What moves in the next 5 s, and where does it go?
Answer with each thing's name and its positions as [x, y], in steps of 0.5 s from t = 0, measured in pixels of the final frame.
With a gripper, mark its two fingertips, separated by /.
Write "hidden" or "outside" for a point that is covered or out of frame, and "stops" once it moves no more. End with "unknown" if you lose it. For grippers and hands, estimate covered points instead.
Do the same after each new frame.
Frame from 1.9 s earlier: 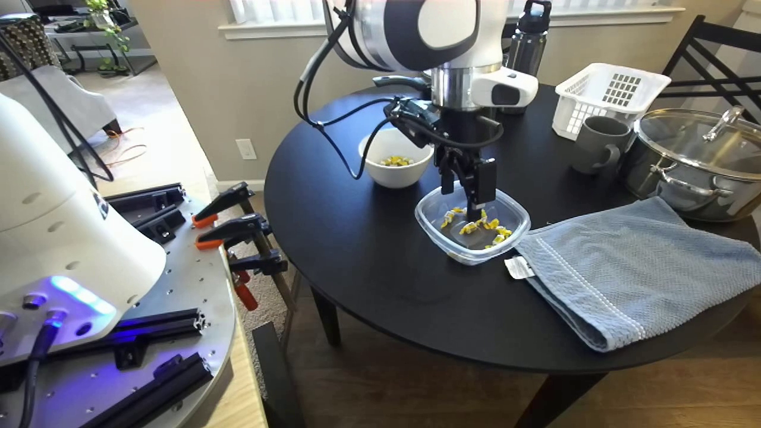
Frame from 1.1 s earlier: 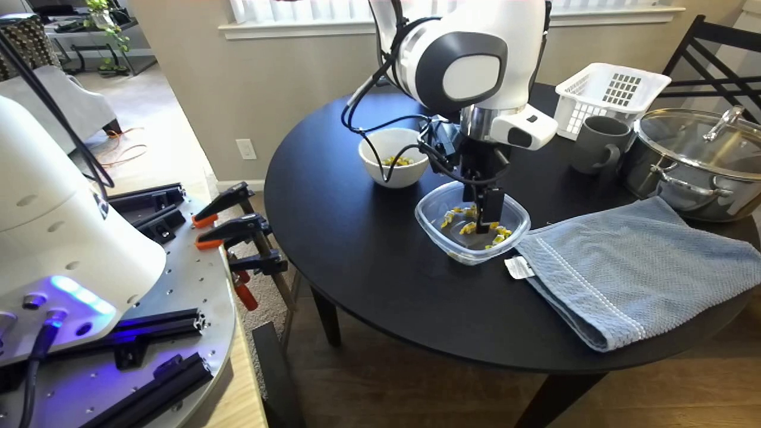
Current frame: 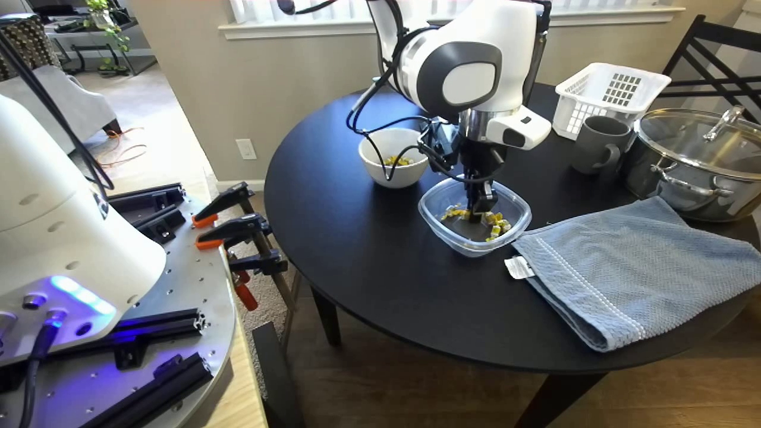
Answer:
yellow wrapped candy: [473, 216] [473, 212] [470, 171] [437, 130] [402, 156] [397, 160] stops
gripper: [475, 222]/[473, 216] [475, 219]/[473, 214] [473, 180]/[470, 175] [443, 139]/[439, 135] [404, 120]/[397, 115] [445, 138]/[426, 127] [465, 184]/[445, 162] [471, 216]/[459, 190] [480, 226]/[469, 200] [478, 223]/[471, 198] [472, 222]/[469, 208]

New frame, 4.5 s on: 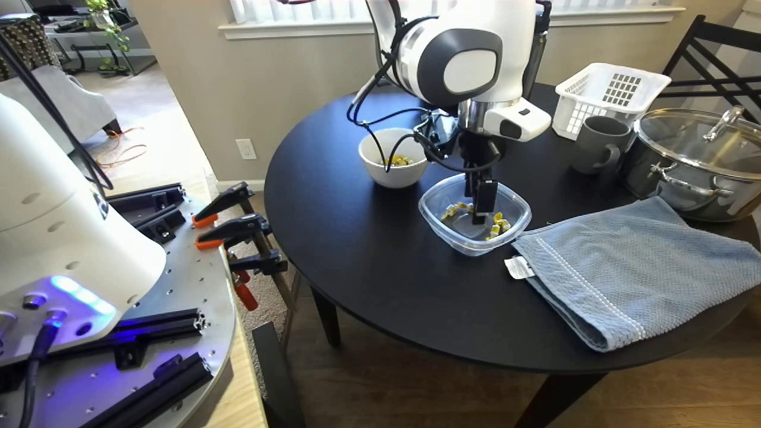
yellow wrapped candy: [474, 210] [478, 212] [472, 194] [460, 166] [436, 136] [403, 147] [398, 161] stops
gripper: [478, 223]/[471, 198] [472, 222]/[469, 209] [469, 217]/[469, 217] [472, 190]/[472, 190] [423, 139]/[423, 138] [389, 130]/[387, 127] [423, 143]/[414, 128] [474, 178]/[459, 151] [473, 227]/[461, 198] [468, 244]/[460, 214] [466, 232]/[461, 202]

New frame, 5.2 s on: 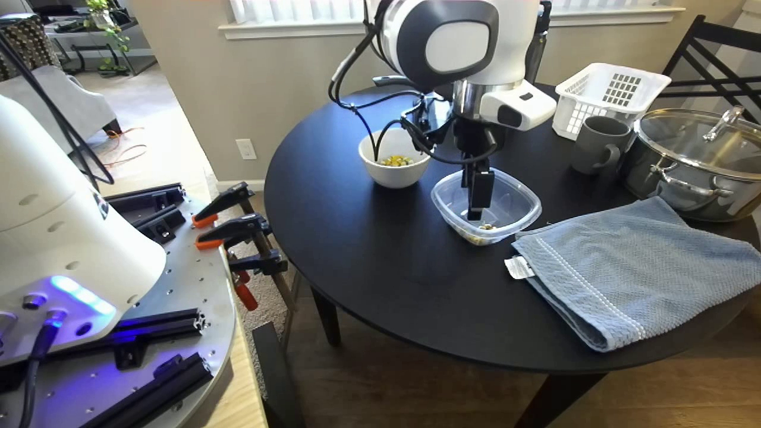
yellow wrapped candy: [465, 214] [465, 214] [465, 214] [463, 216] [460, 217] [458, 218] [460, 222] [463, 226] [467, 230] stops
gripper: [473, 219]/[467, 190] [482, 198]/[473, 169] [472, 201]/[453, 173] [475, 224]/[445, 198] [485, 219]/[445, 199] [479, 227]/[440, 205] [481, 223]/[443, 199] [484, 218]/[448, 191] [486, 220]/[449, 194] [486, 219]/[451, 194] [480, 232]/[448, 207]

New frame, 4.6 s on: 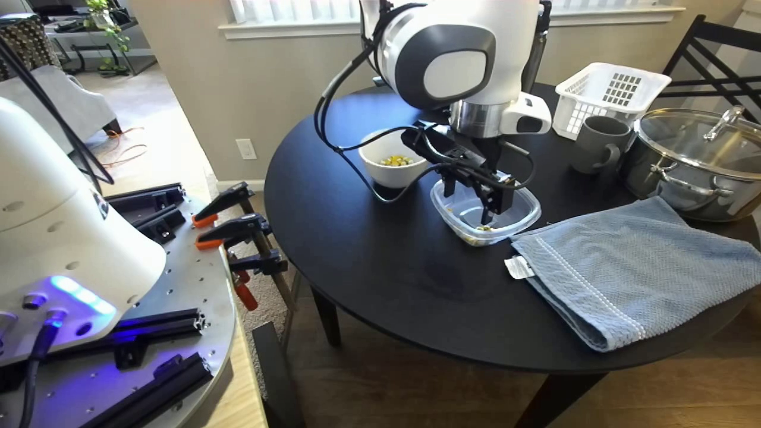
clear plastic container: [485, 207] [485, 207] [483, 206] [480, 205] [478, 203] [478, 203] [478, 203] [478, 203] [478, 203] [475, 204] [469, 204]
yellow wrapped candy: [467, 231] [467, 231] [467, 226] [467, 220] [467, 215] [446, 165] [417, 148] [401, 160] stops
gripper: [485, 222]/[451, 197] [480, 234]/[448, 209] [479, 237]/[454, 219] [474, 231]/[465, 225] [475, 223]/[468, 218] [475, 170]/[467, 167] [426, 139]/[418, 137] [434, 143]/[410, 135] [489, 160]/[443, 151] [485, 194]/[441, 183] [477, 224]/[435, 210]

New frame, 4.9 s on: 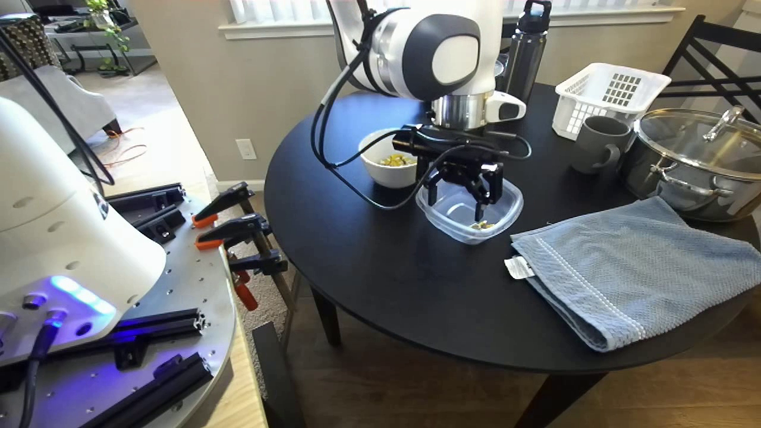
gripper: [477, 218]/[435, 205] [479, 229]/[438, 215] [483, 227]/[441, 213] [487, 228]/[445, 215] [478, 223]/[451, 216] [470, 224]/[464, 222] [454, 208]/[454, 208] [451, 194]/[450, 194] [492, 213]/[491, 213] [507, 224]/[483, 218] [507, 233]/[470, 224]

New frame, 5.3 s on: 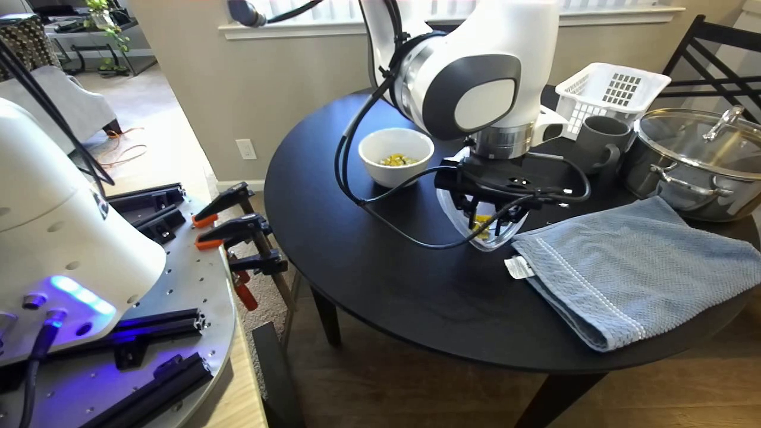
yellow wrapped candy: [482, 221] [481, 222] [480, 222] [479, 223] [479, 222] [484, 211] [471, 171] [430, 132] [403, 138] [396, 159] [396, 159]
yellow wrapped candy: [486, 234] [488, 231] [490, 227] [494, 228] [497, 227] stops
gripper: [497, 233]/[473, 227] [484, 230]/[484, 230] [487, 232]/[481, 230] [492, 235]/[470, 229] [478, 239]/[470, 236] [486, 232]/[477, 230] [484, 181]/[476, 179] [427, 141]/[419, 141] [411, 138]/[394, 137] [478, 141]/[434, 144] [499, 187]/[446, 185]

